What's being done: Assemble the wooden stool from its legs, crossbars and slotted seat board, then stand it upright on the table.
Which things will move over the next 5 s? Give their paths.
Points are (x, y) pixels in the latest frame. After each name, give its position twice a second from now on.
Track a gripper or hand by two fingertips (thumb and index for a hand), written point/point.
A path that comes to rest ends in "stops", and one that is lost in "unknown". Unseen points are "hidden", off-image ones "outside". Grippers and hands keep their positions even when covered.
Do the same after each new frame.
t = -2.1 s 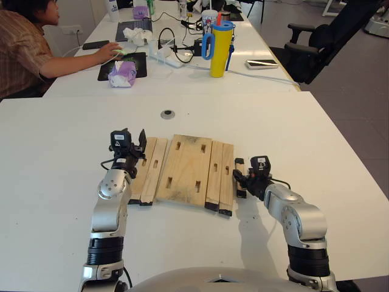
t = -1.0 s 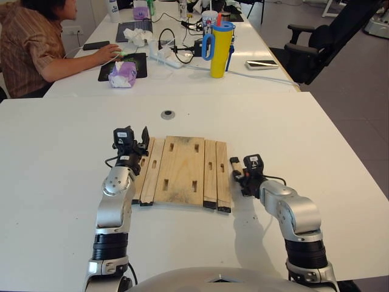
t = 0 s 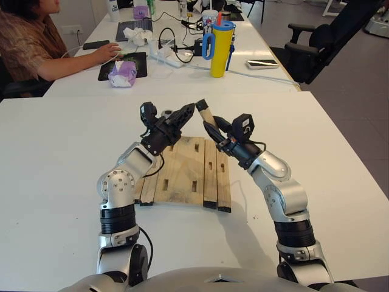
short wooden crossbar with black ends: (210, 121) (205, 120) (201, 120) (188, 126) (162, 138) (145, 147) (142, 150) (142, 151) (146, 149) (147, 150) (148, 152)
left gripper: (190, 105)/(195, 103) (194, 97)/(199, 104) (187, 96)/(192, 103) (172, 102)/(177, 107) (146, 118)/(152, 122) (129, 130)/(135, 132) (127, 132)/(132, 135) (128, 132)/(133, 134) (137, 130)/(143, 132) (140, 135)/(146, 136) (142, 144)/(149, 145)
right gripper: (203, 122)/(213, 116) (196, 122)/(205, 114) (195, 127)/(206, 118) (198, 130)/(210, 121) (207, 131)/(221, 122) (213, 131)/(227, 124) (213, 132)/(227, 125) (212, 135)/(226, 128) (209, 137)/(223, 129) stops
person's right hand: (117, 54)/(122, 48) (116, 54)/(120, 47) (109, 49)/(113, 45) (104, 46)/(110, 44) (103, 46)/(111, 45) (102, 46)/(111, 46) (102, 47)/(111, 47) (104, 47)/(111, 47) (103, 48)/(109, 45) (78, 28)/(82, 26) (44, 0)/(47, 0)

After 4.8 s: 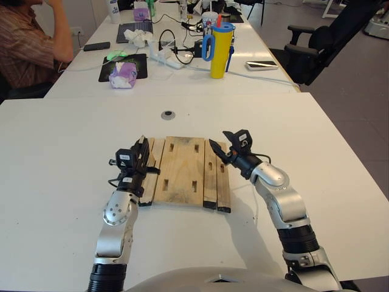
short wooden crossbar with black ends: (148, 151) (150, 152) (150, 152) (151, 152) (151, 152) (151, 152) (151, 152) (151, 152) (167, 117) (184, 89) (194, 89)
slotted wooden stool leg: (152, 172) (151, 171) (152, 171) (152, 171) (152, 171) (152, 171) (152, 171) (153, 171) (179, 138) (204, 114) (219, 115)
left gripper: (140, 138)/(146, 139) (145, 154)/(154, 154) (136, 109)/(157, 112) (140, 100)/(163, 103) (136, 104)/(159, 106) (133, 116)/(157, 116) (139, 132)/(156, 132) (146, 145)/(154, 147) (163, 109)/(170, 109) (181, 80)/(187, 80) (191, 80)/(198, 79)
right gripper: (209, 139)/(222, 131) (208, 139)/(221, 131) (206, 139)/(220, 132) (204, 138)/(217, 130) (203, 137)/(216, 129) (204, 138)/(217, 130) (205, 140)/(219, 132) (206, 141)/(220, 133) (224, 120)/(230, 111) (236, 98)/(242, 88) (225, 96)/(237, 86)

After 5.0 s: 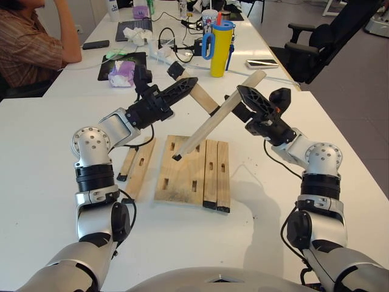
slotted wooden seat board: (182, 170) (182, 170) (182, 170) (182, 170) (182, 170) (182, 170) (182, 165) (180, 162) (179, 158) (178, 155) (177, 155)
short wooden crossbar with black ends: (194, 89) (196, 87) (211, 87) (225, 86) (207, 132) (191, 145) (176, 165) (174, 159) (173, 153) (173, 149) (173, 148)
slotted wooden stool leg: (219, 115) (222, 114) (236, 113) (249, 111) (236, 147) (221, 153) (207, 165) (205, 158) (204, 151) (202, 147) (202, 145)
left gripper: (191, 80)/(198, 79) (192, 77)/(199, 75) (181, 110)/(189, 116) (169, 142)/(179, 156) (177, 183)/(179, 209) (181, 184)/(182, 210) (181, 179)/(185, 203) (180, 175)/(187, 196) (178, 170)/(188, 190) (177, 167)/(189, 185) (177, 166)/(189, 184)
right gripper: (225, 96)/(237, 86) (229, 93)/(236, 88) (243, 93)/(250, 89) (258, 93)/(263, 90) (239, 127)/(241, 131) (221, 133)/(220, 142) (203, 151)/(201, 169) (203, 157)/(205, 167) (203, 163)/(210, 165) (206, 171)/(214, 169) (211, 184)/(218, 181)

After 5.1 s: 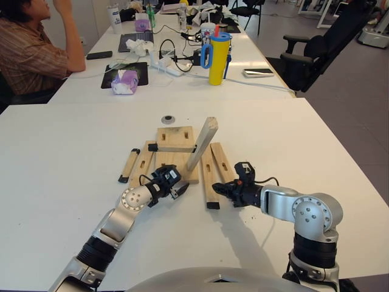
short wooden crossbar with black ends: (173, 148) (175, 147) (177, 147) (178, 146) (178, 144) stops
slotted wooden stool leg: (202, 145) (205, 144) (207, 143) (208, 140) (209, 137) (208, 135) stops
slotted wooden stool leg: (209, 175) (212, 174) (215, 174) (216, 171) (225, 128) (225, 72) (182, 76) (170, 118) (155, 134) (140, 150) (133, 155)
slotted wooden stool leg: (227, 174) (230, 174) (232, 174) (233, 173) (235, 171) stops
left gripper: (177, 166)/(189, 184) (179, 166)/(191, 183) (181, 166)/(193, 181) (181, 165)/(194, 181) (179, 161)/(192, 179) (173, 154)/(185, 173) (164, 122)/(172, 138) (163, 98)/(162, 109) (146, 113)/(147, 122) (130, 128)/(131, 135) (122, 134)/(126, 141)
right gripper: (212, 186)/(218, 184) (211, 185)/(220, 181) (210, 184)/(222, 178) (211, 178)/(222, 174) (217, 141)/(231, 140) (223, 98)/(238, 95) (201, 118)/(210, 104) (199, 153)/(203, 137) (193, 162)/(198, 147) (188, 171)/(193, 157) (182, 175)/(189, 162)

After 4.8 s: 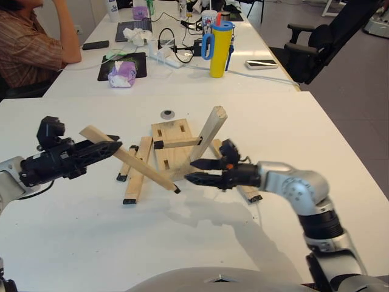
slotted wooden seat board: (177, 150) (179, 148) (181, 147) (182, 147) (188, 148) (188, 148) (190, 148) stops
short wooden crossbar with black ends: (177, 143) (183, 140) (188, 138) (187, 138) (190, 139) (190, 139) (192, 138) stops
slotted wooden stool leg: (208, 135) (213, 131) (216, 128) (215, 130) (218, 132) (217, 132) (220, 131) (223, 129) stops
slotted wooden stool leg: (131, 159) (136, 148) (142, 139) (150, 139) (163, 140) (163, 140) (165, 139) stops
left gripper: (120, 137)/(122, 144) (126, 128)/(131, 136) (134, 122)/(140, 131) (148, 122)/(152, 136) (165, 123)/(170, 136) (165, 123)/(170, 136) (167, 121)/(171, 134) (169, 119)/(172, 133) (165, 75)/(171, 84) (159, 22)/(168, 24) (152, 0)/(165, 0)
right gripper: (184, 176)/(190, 163) (179, 173)/(189, 162) (175, 171)/(189, 161) (174, 172)/(188, 161) (172, 177)/(185, 165) (182, 116)/(193, 109) (183, 139)/(192, 133) (185, 162)/(191, 156) (186, 163)/(192, 159) (188, 159)/(193, 157) (187, 157)/(192, 156)

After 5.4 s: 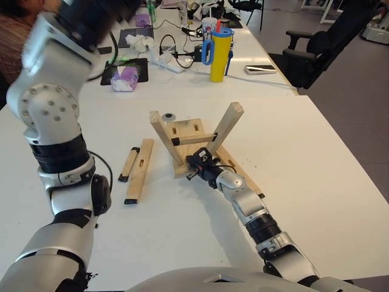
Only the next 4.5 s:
slotted wooden seat board: (191, 147) (191, 147) (191, 145) (181, 147) (171, 152) (168, 161) (169, 162) (176, 167) (183, 172) (190, 167)
short wooden crossbar with black ends: (194, 139) (195, 139) (193, 137) (176, 142) (158, 150) (141, 157) (141, 154) (155, 141) (168, 127) (181, 118)
slotted wooden stool leg: (223, 131) (223, 131) (222, 130) (205, 140) (184, 155) (162, 172) (159, 167) (153, 149) (147, 131) (156, 117)
slotted wooden stool leg: (167, 139) (168, 139) (164, 136) (147, 137) (130, 138) (120, 140) (125, 138) (156, 127) (188, 116) (205, 110)
slotted wooden stool leg: (139, 171) (140, 171) (140, 170) (138, 169) (136, 168) (126, 167) stops
short wooden crossbar with black ends: (129, 164) (129, 164) (129, 163) (128, 164) (127, 163) (122, 161) stops
left gripper: (146, 0)/(162, 0) (159, 50)/(187, 61) (203, 69)/(224, 89) (202, 157)/(214, 181) (195, 194)/(204, 214) (191, 193)/(201, 214) (184, 192)/(193, 212) (169, 173)/(178, 193) (153, 155)/(163, 174) (147, 143)/(161, 157)
right gripper: (186, 157)/(191, 155) (187, 156)/(191, 155) (193, 174)/(196, 172) (204, 159)/(207, 157) (181, 145)/(183, 142) (175, 161)/(176, 157) (197, 152)/(199, 149) (190, 171)/(190, 167) (183, 190)/(181, 185) (177, 171)/(178, 168)
person's right hand: outside (45, 8)/(46, 0) (44, 2)/(46, 0) (40, 3)/(42, 0) stops

